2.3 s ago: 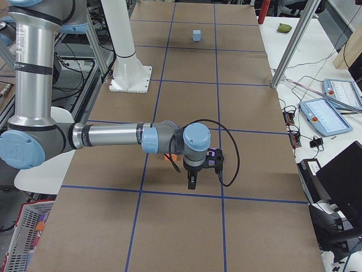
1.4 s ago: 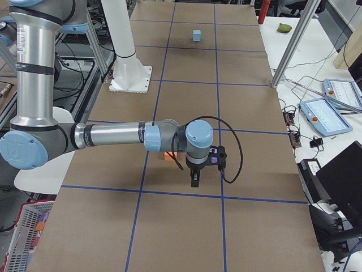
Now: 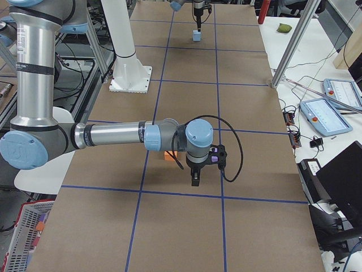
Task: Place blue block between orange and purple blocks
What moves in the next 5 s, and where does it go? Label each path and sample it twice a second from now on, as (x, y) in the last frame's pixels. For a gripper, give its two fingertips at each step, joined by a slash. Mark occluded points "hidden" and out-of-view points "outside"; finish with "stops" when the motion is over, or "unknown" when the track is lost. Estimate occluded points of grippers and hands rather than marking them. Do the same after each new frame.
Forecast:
light blue block: (197, 36) (197, 36) (197, 36) (197, 36) (199, 37) (202, 40) (200, 59) (198, 76) (197, 77) (197, 79) (196, 80)
left gripper: (195, 185)/(196, 173) (195, 185)/(196, 173) (195, 186)/(195, 173) (195, 186)/(195, 173) (198, 181)/(198, 168) (202, 175)/(202, 163) (205, 164)/(205, 153) (208, 150)/(208, 140) (206, 121)/(206, 112) (204, 92)/(205, 84) (201, 66)/(202, 60)
right gripper: (199, 31)/(199, 27) (198, 33)/(198, 30) (197, 36)/(198, 32) (196, 38)/(197, 35) (199, 40)/(199, 36) (202, 43)/(202, 39) (200, 62)/(200, 58) (199, 79)/(199, 74) outside outside outside

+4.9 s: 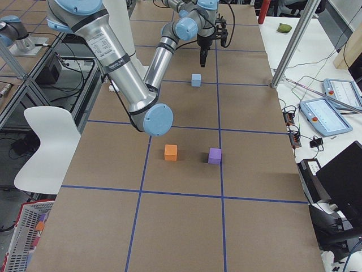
light blue block: (196, 80) (196, 80) (196, 80) (196, 80) (196, 79) (197, 75) (198, 71) (204, 76) (208, 98) (206, 125) (204, 148)
left gripper: (203, 67)/(204, 61) (196, 64)/(196, 58) (194, 74)/(194, 68) (195, 79)/(195, 74) (196, 83)/(196, 78) (197, 78)/(197, 74) (198, 75)/(199, 70) (204, 80)/(205, 74) (207, 102)/(208, 96) (206, 130)/(206, 122) (204, 153)/(204, 145)
right gripper: outside (208, 33)/(208, 28) (208, 20)/(208, 16) (208, 17)/(208, 13) (207, 15)/(207, 11) (207, 14)/(207, 10) (206, 11)/(206, 7) outside outside outside outside

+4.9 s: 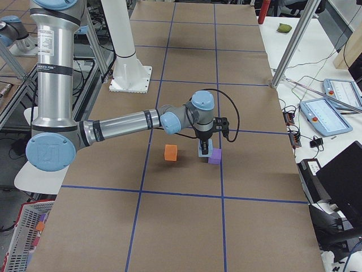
light blue block: (205, 148) (201, 149) (197, 150) (193, 151) (193, 152) (193, 154) (193, 154) (193, 154) hidden hidden hidden
left gripper: (205, 153)/(205, 145) (200, 154)/(201, 146) (196, 154)/(197, 147) (193, 155)/(194, 148) (193, 157)/(194, 150) (193, 159)/(194, 151) (198, 159)/(198, 150) (202, 162)/(202, 151) (204, 181)/(204, 169) (203, 191)/(203, 178) (200, 189)/(200, 177)

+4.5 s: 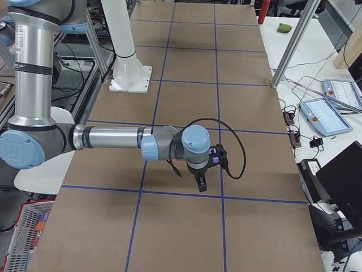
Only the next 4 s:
left gripper: (203, 191)/(203, 178) (200, 189)/(200, 176) (198, 187)/(198, 174) stops

